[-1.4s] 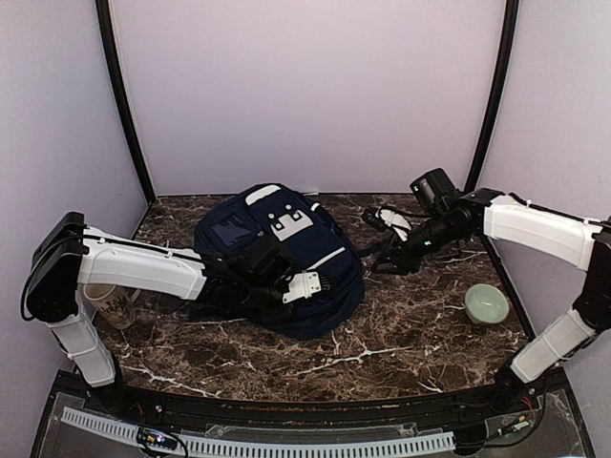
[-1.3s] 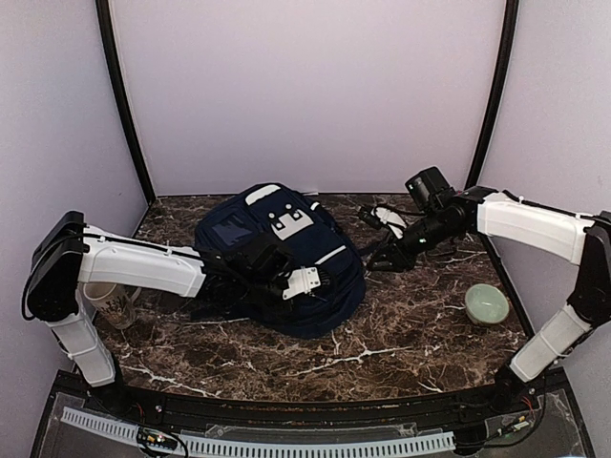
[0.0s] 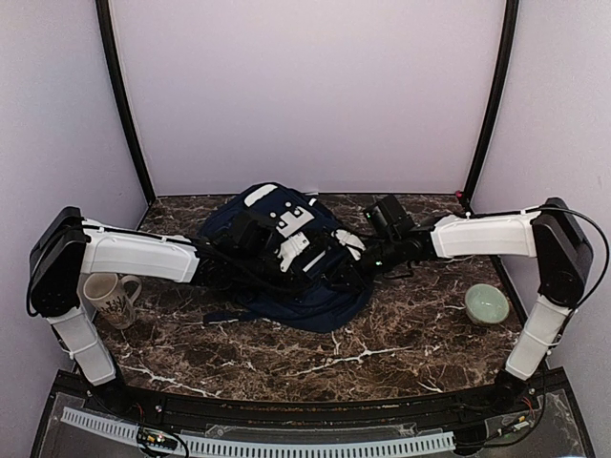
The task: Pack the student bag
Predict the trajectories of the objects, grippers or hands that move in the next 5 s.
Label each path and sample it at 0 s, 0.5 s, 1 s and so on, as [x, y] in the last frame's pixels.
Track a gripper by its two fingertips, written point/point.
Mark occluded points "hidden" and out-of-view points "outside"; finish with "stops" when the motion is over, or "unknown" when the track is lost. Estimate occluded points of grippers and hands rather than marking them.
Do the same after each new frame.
navy blue backpack: [284, 258] [284, 258] [285, 266] [282, 271] [279, 276] stops
left gripper: [311, 280]/[305, 287] [310, 278]/[305, 286] [299, 289]/[293, 296] [311, 283]/[307, 290] [324, 276]/[321, 283] [330, 272]/[328, 279] [326, 278]/[325, 284] [325, 279]/[323, 286] [312, 267]/[309, 274] [279, 227]/[272, 238] [251, 214]/[245, 231]
right gripper: [328, 277]/[333, 283] [338, 278]/[342, 282] [355, 275]/[358, 279] [347, 284]/[351, 288] [340, 294]/[343, 298] [350, 291]/[353, 295] [351, 281]/[354, 285] [352, 271]/[357, 278] [366, 245]/[375, 257] [400, 194]/[414, 209] [418, 186]/[430, 204]

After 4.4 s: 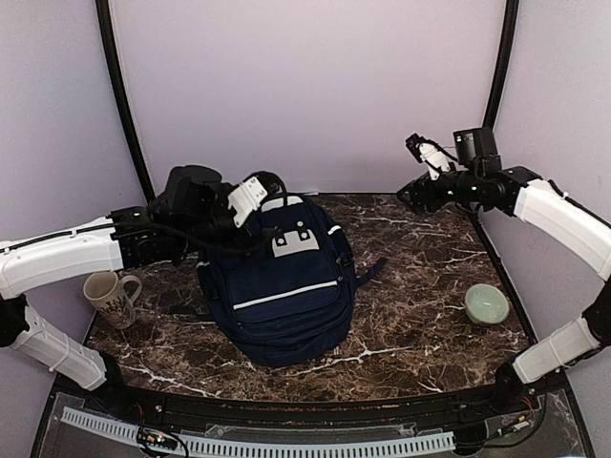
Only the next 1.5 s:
left gripper: [282, 229]/[275, 239] [254, 216]/[248, 232] [227, 202]/[221, 225] [210, 194]/[204, 221]
right gripper: [398, 195]/[412, 210] [416, 187]/[428, 205] [434, 179]/[444, 200] [445, 175]/[454, 197]

